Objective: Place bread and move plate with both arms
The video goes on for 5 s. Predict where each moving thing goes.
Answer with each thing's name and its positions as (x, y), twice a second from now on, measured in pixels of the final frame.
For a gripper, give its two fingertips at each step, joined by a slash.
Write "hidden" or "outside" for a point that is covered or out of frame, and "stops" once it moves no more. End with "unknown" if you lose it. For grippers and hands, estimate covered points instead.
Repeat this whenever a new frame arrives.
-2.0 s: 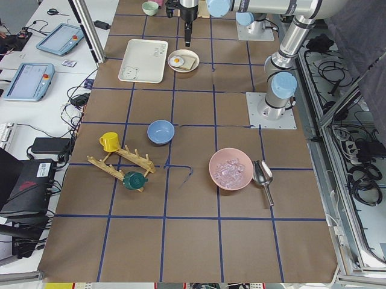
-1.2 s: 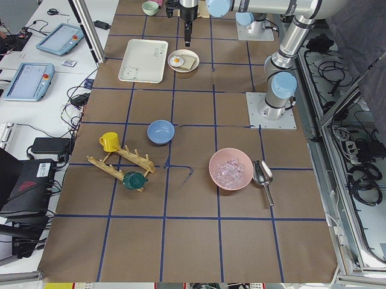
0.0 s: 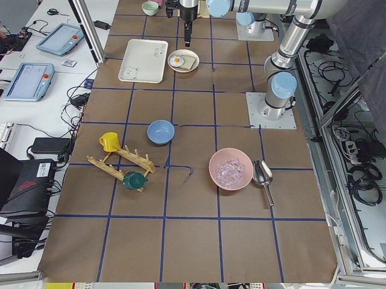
top bread slice: hidden hidden (185, 10) (183, 29) (181, 48) (181, 56) (182, 57) (182, 58) stops
right gripper: (188, 46)/(188, 42) (188, 46)/(188, 42) (188, 46)/(188, 42) (188, 46)/(188, 42) (188, 46)/(188, 42) (187, 47)/(187, 42) (187, 47)/(187, 43) (187, 47)/(187, 43) (186, 51)/(186, 46) (185, 56)/(184, 50) (184, 67)/(182, 60)
left gripper: outside outside (185, 5)/(185, 2) (184, 23)/(184, 21) (183, 42)/(183, 40) (183, 50)/(183, 47) (183, 50)/(183, 48) (184, 51)/(184, 49) (183, 47)/(183, 44) (181, 42)/(181, 37) (170, 19)/(170, 14)

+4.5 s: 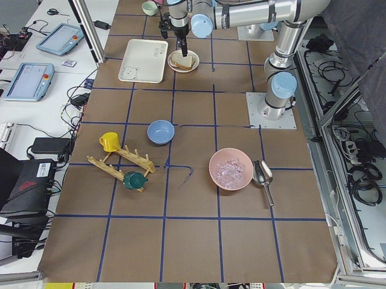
top bread slice: (183, 60) (183, 60) (183, 60) (183, 60) (181, 58) (179, 56) (173, 52) (163, 51) (153, 54) (145, 57) (145, 58)
round cream plate: (183, 61) (183, 61) (183, 61) (183, 61) (181, 59) (180, 57) (174, 53) (164, 52) (155, 55) (147, 58) (147, 58)
bread slice with fried egg: (183, 61) (183, 61) hidden hidden hidden hidden (173, 54) (164, 53) (154, 56) (147, 59) (147, 59)
right gripper: (185, 57)/(183, 50) (184, 68)/(182, 61) (183, 73)/(182, 65) (183, 76)/(181, 69) (182, 73)/(181, 67) (181, 70)/(180, 66) (177, 66)/(176, 62) (169, 64)/(167, 61) (158, 68)/(157, 64) (151, 70)/(150, 65) (154, 66)/(153, 60)
left gripper: (180, 42)/(180, 37) (169, 17)/(169, 13) outside outside outside outside outside outside outside outside outside

